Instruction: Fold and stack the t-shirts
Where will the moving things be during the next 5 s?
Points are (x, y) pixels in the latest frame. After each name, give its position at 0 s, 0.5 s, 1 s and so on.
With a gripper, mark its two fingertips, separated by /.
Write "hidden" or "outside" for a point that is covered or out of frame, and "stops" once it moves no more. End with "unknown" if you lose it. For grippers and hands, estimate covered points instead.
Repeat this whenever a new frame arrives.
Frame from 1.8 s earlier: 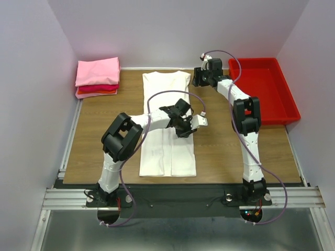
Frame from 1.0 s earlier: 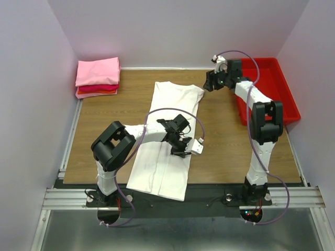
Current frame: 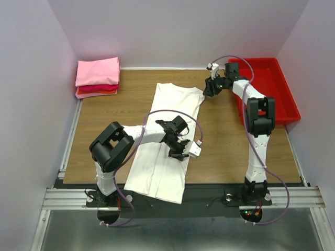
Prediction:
white t-shirt with red Coca-Cola print: (166, 142) (166, 142) (166, 143) (167, 142) (169, 138) (171, 135) (172, 134) (172, 133) (174, 124) stops
robot's left gripper: (183, 160)/(183, 162) (183, 160)/(183, 162) (183, 161)/(183, 162) (183, 162)/(183, 162) (184, 161)/(182, 164) (176, 129)/(176, 133) (167, 106)/(169, 107) (168, 101)/(169, 101) (163, 102)/(164, 102) (163, 101)/(164, 101) (164, 104)/(165, 104)
robot's right gripper: (203, 94)/(207, 90) (203, 96)/(206, 92) (202, 95)/(203, 95) (200, 90)/(200, 90) (200, 92)/(200, 92) (198, 83)/(205, 78) (200, 73)/(206, 71) (190, 96)/(193, 95) (185, 86)/(188, 86) (185, 85)/(192, 85) (185, 98)/(191, 98)

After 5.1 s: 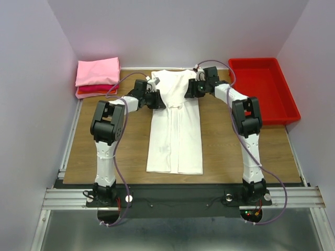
white t-shirt with red Coca-Cola print: (175, 123) (175, 119) (175, 119) (175, 119) (175, 119) (175, 119) (175, 118) (175, 114) (175, 114) (175, 120) (175, 117)
robot's left gripper: (165, 107)/(166, 107) (165, 102)/(167, 102) (149, 83)/(157, 90) (148, 143)/(150, 153) (154, 156)/(153, 167) (155, 163)/(153, 170) (158, 164)/(158, 164) (159, 159)/(159, 159) (162, 162)/(162, 162) (163, 168)/(163, 168) (162, 148)/(162, 148)
robot's right gripper: (185, 97)/(190, 96) (184, 91)/(191, 90) (186, 88)/(197, 78) (195, 159)/(198, 149) (196, 171)/(198, 160) (194, 168)/(195, 161) (191, 160)/(191, 160) (195, 152)/(195, 152) (199, 155)/(199, 155) (200, 164)/(200, 164) (199, 146)/(199, 146)

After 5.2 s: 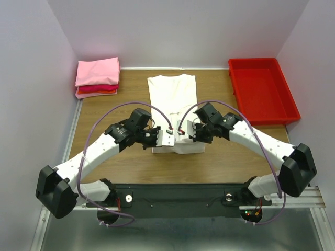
white t-shirt with red Coca-Cola print: (175, 115) (175, 112) (175, 109) (176, 107) (176, 107) (176, 107) (175, 107) (175, 107) (174, 108) stops
robot's left gripper: (161, 142)/(161, 142) (160, 124)/(160, 124) (160, 113)/(160, 113) (160, 112)/(160, 112) (158, 106)/(158, 110) (148, 92)/(151, 97) (151, 132)/(155, 134) (154, 138)/(157, 139) (154, 141)/(154, 141) (148, 141)/(148, 141) (142, 131)/(147, 136)
robot's right gripper: (199, 139)/(199, 139) (197, 122)/(197, 122) (194, 111)/(194, 111) (194, 107)/(194, 107) (192, 108)/(194, 101) (195, 96)/(200, 89) (199, 128)/(205, 125) (199, 138)/(205, 136) (202, 138)/(202, 138) (206, 140)/(206, 140) (209, 140)/(213, 135)

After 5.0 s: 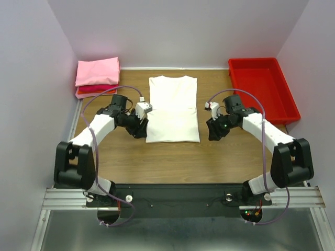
white t-shirt with red Coca-Cola print: (173, 110) (173, 110) (173, 111) (174, 112) (175, 113) (173, 143) (172, 142) (169, 137) (167, 138) (168, 148) (168, 158)
robot's left gripper: (142, 130)/(147, 136) (148, 137)/(149, 147) (151, 137)/(151, 145) (152, 137)/(152, 137) (152, 135)/(152, 135) (152, 158)/(152, 158) (146, 141)/(146, 141) (146, 121)/(146, 121) (148, 136)/(148, 136) (147, 137)/(146, 142) (167, 135)/(167, 141)
robot's right gripper: (209, 140)/(213, 135) (199, 143)/(201, 136) (196, 143)/(198, 137) (199, 139)/(199, 139) (202, 138)/(202, 138) (210, 153)/(210, 153) (201, 133)/(201, 133) (195, 123)/(195, 123) (195, 133)/(195, 133) (197, 141)/(198, 135) (174, 127)/(175, 125)

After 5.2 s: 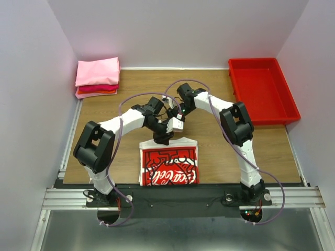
white t-shirt with red Coca-Cola print: (169, 162) (169, 162) (169, 162) (169, 158) (170, 156) stops
robot's left gripper: (170, 139)/(169, 145) (172, 146)/(172, 146) (171, 142)/(171, 142) (173, 136)/(173, 136) (172, 134)/(172, 134) (172, 134)/(172, 134) (170, 136)/(170, 136) (163, 124)/(163, 129) (140, 132)/(143, 136) (142, 136)/(145, 139) (145, 135)/(146, 135)
robot's right gripper: (168, 132)/(170, 131) (169, 142)/(170, 141) (170, 145)/(171, 144) (170, 145)/(170, 145) (170, 145)/(171, 145) (170, 141)/(171, 141) (170, 120)/(173, 118) (190, 115)/(195, 113) (191, 128)/(195, 127) (188, 134)/(193, 133) (189, 133)/(191, 133)

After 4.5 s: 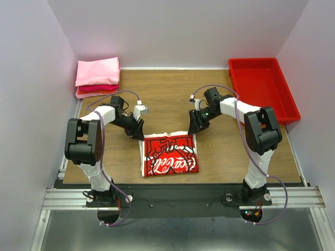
white t-shirt with red Coca-Cola print: (169, 154) (169, 154) (169, 154) (167, 151) (167, 149) (167, 145) (167, 138) (166, 136) (168, 133) (170, 128) (170, 128)
robot's left gripper: (142, 136)/(145, 139) (145, 135)/(146, 135) (146, 136)/(146, 137) (142, 132)/(142, 132) (140, 131)/(140, 131) (141, 129)/(141, 129) (136, 115)/(138, 116) (147, 114)/(148, 115) (151, 122)/(153, 122) (155, 121)/(156, 122) (152, 133)/(153, 133)
robot's right gripper: (188, 134)/(193, 133) (189, 133)/(191, 133) (190, 133)/(190, 133) (191, 132)/(191, 132) (192, 130)/(192, 130) (192, 127)/(192, 127) (190, 117)/(196, 114) (181, 110)/(186, 109) (180, 124)/(184, 124) (179, 126)/(182, 126) (183, 137)/(185, 138)

